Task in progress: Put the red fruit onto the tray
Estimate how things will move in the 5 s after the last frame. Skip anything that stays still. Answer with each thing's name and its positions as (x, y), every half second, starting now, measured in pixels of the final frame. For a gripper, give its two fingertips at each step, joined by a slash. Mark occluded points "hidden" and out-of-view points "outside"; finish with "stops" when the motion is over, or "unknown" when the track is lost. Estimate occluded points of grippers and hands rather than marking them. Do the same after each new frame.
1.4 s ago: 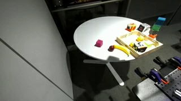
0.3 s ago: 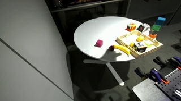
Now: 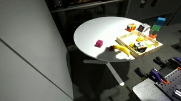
gripper: (152, 7)/(142, 8) (143, 12)/(134, 14) (136, 20)/(129, 22) (131, 26)/(126, 29) (130, 26)/(125, 29) (130, 26)/(125, 29) (130, 28)/(125, 33) (124, 33)/(119, 38) (118, 37)/(115, 42) (118, 40)/(114, 46) (115, 43)/(112, 49)

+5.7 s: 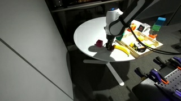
dark red round fruit: (112, 48) (113, 48) (113, 49) (113, 49) (113, 49) (113, 49) (113, 49) (113, 48) (113, 48) (113, 45) (118, 40)
gripper: (111, 46)/(108, 50) (111, 46)/(110, 47) (111, 43)/(110, 44) (113, 41)/(110, 46) (117, 43)/(113, 48) (118, 44)/(114, 49) (117, 45)/(114, 50) (116, 46)/(113, 50) (115, 47)/(113, 50) (115, 45)/(113, 47) (121, 39)/(118, 42)

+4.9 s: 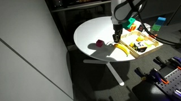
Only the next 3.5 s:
dark red round fruit: (117, 40) (125, 36) (132, 35) (129, 36) (126, 37) (135, 40) hidden hidden
gripper: (119, 40)/(117, 42) (129, 36)/(125, 38) (136, 34)/(131, 36) (137, 36)/(132, 37) (138, 34)/(130, 36) (137, 31)/(129, 34) (140, 26)/(131, 29) (141, 18)/(131, 22)

